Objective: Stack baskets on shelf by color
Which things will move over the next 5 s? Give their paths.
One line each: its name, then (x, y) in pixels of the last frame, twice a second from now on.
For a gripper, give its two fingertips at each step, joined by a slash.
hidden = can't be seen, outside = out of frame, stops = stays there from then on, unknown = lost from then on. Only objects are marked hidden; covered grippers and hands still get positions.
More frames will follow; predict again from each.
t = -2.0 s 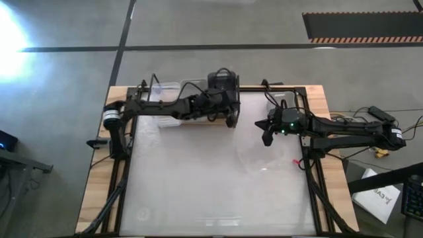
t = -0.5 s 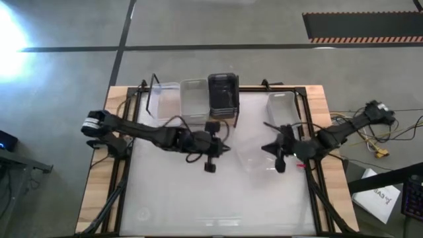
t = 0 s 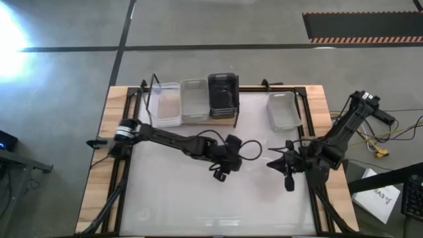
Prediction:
translucent white basket: (249, 155) (243, 154) (238, 152) (219, 140) (186, 114) (165, 91) (166, 93) (167, 96) stops
robot's left gripper: (240, 157)/(237, 165) (244, 157)/(240, 165) (241, 172)/(241, 172) (232, 189)/(232, 189) (200, 146)/(200, 146) (175, 112)/(175, 112) (175, 116)/(175, 116) (174, 114)/(174, 114) (174, 111)/(175, 113) (177, 113)/(177, 114) (178, 115)/(178, 115)
robot's right gripper: (269, 165)/(269, 165) (265, 171)/(265, 171) (265, 171)/(265, 171) stops

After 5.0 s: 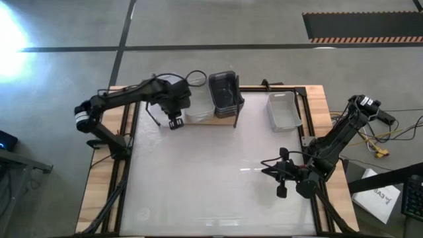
robot's left gripper: (178, 115)/(178, 115) (180, 116)/(180, 117) (172, 111)/(174, 116) (168, 119)/(168, 119) (165, 111)/(165, 112) (165, 115)/(166, 118) (156, 104)/(159, 110) (152, 95)/(152, 95) (158, 89)/(158, 89) (186, 107)/(186, 107) (190, 122)/(190, 122)
robot's right gripper: (262, 172)/(262, 172) (262, 172)/(262, 172) (262, 172)/(262, 172) (262, 172)/(262, 172) (262, 172)/(262, 172) (262, 172)/(262, 172) (262, 172)/(262, 172) (262, 171)/(262, 171) (262, 171)/(262, 171) (260, 135)/(260, 135) (251, 94)/(251, 94)

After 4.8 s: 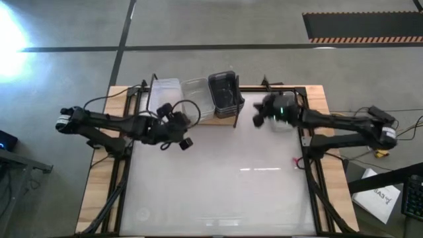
gray basket: (284, 110) (284, 110) (284, 110) (284, 110) (284, 110) (285, 111) (277, 125) (240, 158) (201, 155) (196, 153) (194, 151)
robot's left gripper: (190, 120)/(190, 120) (190, 122)/(190, 122) (190, 122)/(190, 122) (191, 127)/(191, 127) (196, 136)/(196, 136) (199, 150)/(199, 150) (196, 167)/(196, 167) (187, 181)/(187, 181) (180, 189)/(180, 189) (184, 188)/(184, 188) (200, 168)/(201, 176)
robot's right gripper: (253, 103)/(253, 103) (241, 103)/(241, 103) (237, 110)/(237, 110) (266, 117)/(266, 117) (276, 126)/(278, 121) (274, 128)/(276, 121) (267, 137)/(267, 137) (229, 184)/(229, 184) (187, 173)/(187, 171) (218, 181)/(218, 173) (242, 195)/(243, 190)

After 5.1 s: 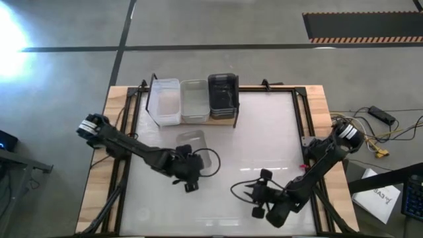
gray basket: (194, 151) (194, 154) (198, 162) (205, 174) (201, 146) (198, 117) (195, 95) (195, 96) stops
robot's left gripper: (198, 165)/(200, 174) (199, 169)/(201, 176) (204, 185)/(204, 185) (208, 197)/(208, 197) (209, 154)/(209, 154) (192, 100)/(192, 100) (197, 110)/(197, 110) (195, 110)/(195, 110) (192, 109)/(193, 114) (193, 127)/(195, 134) (197, 154)/(200, 161)
robot's right gripper: (243, 193)/(244, 188) (244, 191)/(245, 188) (244, 193)/(244, 191) (245, 196)/(245, 193) (245, 196)/(246, 194) (245, 197)/(245, 194) (245, 197)/(245, 194) (244, 198)/(245, 195) (247, 183)/(247, 181) (252, 115)/(252, 115) (240, 100)/(240, 100)

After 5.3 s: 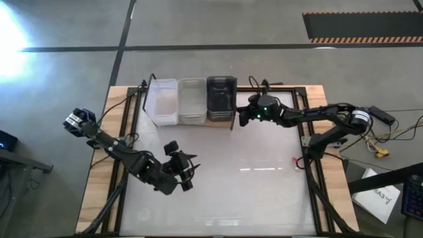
robot's left gripper: (197, 156)/(200, 163) (191, 154)/(194, 161) (182, 145)/(183, 152) (170, 133)/(170, 138) (171, 136)/(171, 143) stops
robot's right gripper: (235, 105)/(235, 105) (256, 131)/(256, 131) (272, 151)/(272, 151) (273, 154)/(273, 154) (271, 146)/(271, 146) (268, 136)/(268, 136) (268, 124)/(268, 124) stops

